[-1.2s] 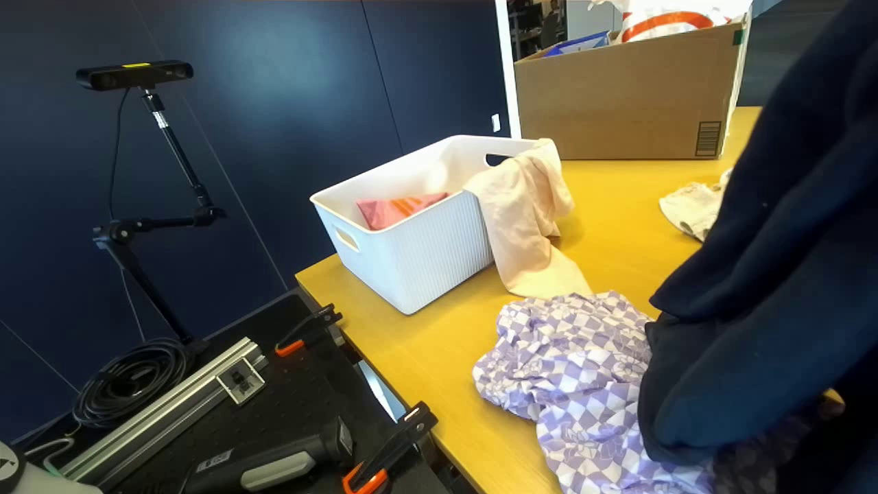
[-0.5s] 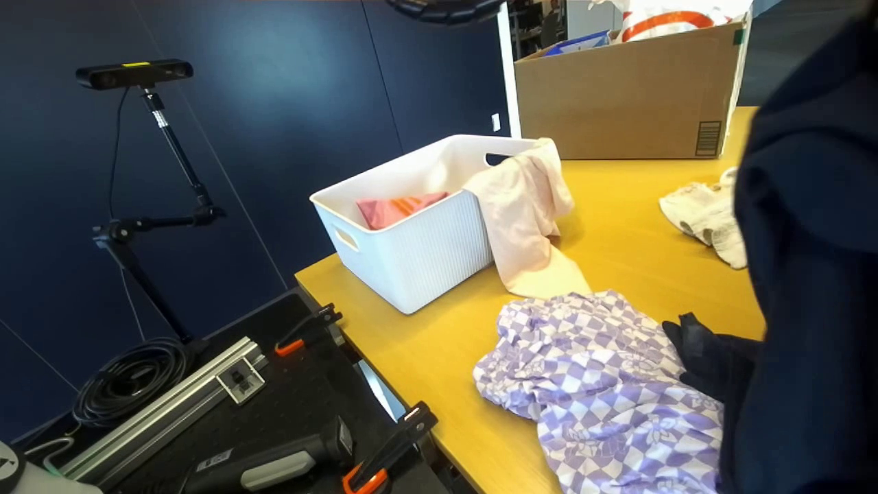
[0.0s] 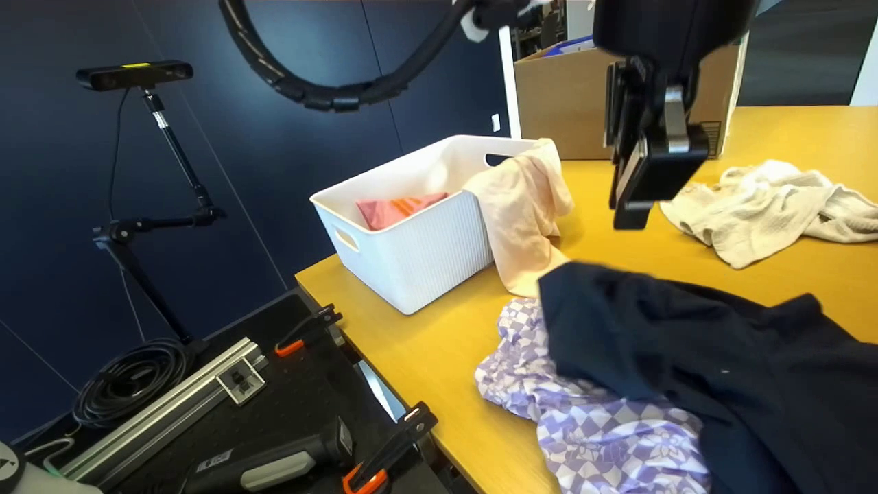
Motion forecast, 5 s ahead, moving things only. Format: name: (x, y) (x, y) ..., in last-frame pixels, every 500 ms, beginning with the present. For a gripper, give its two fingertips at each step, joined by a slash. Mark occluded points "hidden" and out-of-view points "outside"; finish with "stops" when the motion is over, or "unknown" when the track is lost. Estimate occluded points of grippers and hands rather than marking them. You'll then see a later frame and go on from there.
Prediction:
dark navy garment: (734, 368) (715, 370) stops
pale peach cloth: (527, 220) (527, 220) (527, 220) (527, 220) (527, 220) (527, 219) (527, 219) (527, 218) (529, 212) (526, 164) (494, 138)
gripper: (629, 233)/(624, 215) (633, 325)/(600, 261) (568, 177)/(554, 140) (558, 187)/(564, 146) (562, 171)/(567, 132) (552, 188)/(557, 152) (546, 192)/(550, 170) (555, 185)/(555, 183) (555, 156)/(555, 154) (522, 56)/(522, 54) outside

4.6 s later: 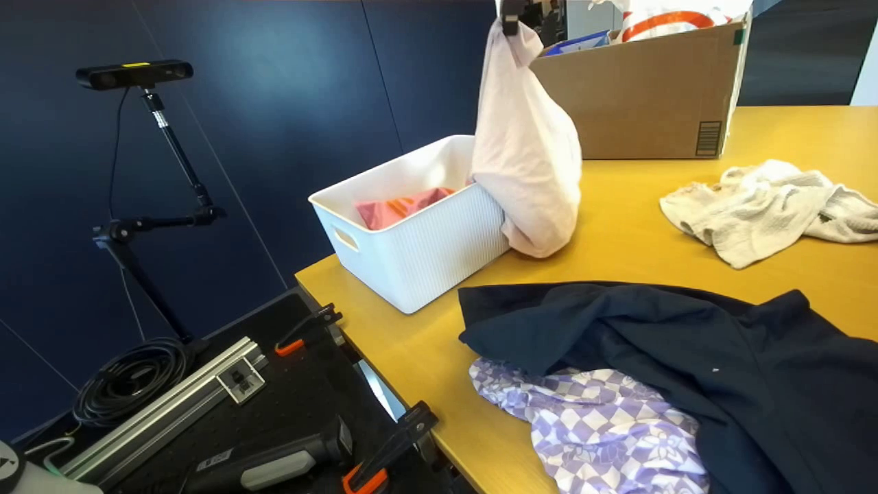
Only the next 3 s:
pale peach cloth: (525, 151) (486, 134) (397, 137) (337, 138) (357, 142) (410, 171) (396, 205)
gripper: (509, 32)/(509, 30) outside outside outside outside (401, 114)/(401, 113) (395, 161)/(393, 154)

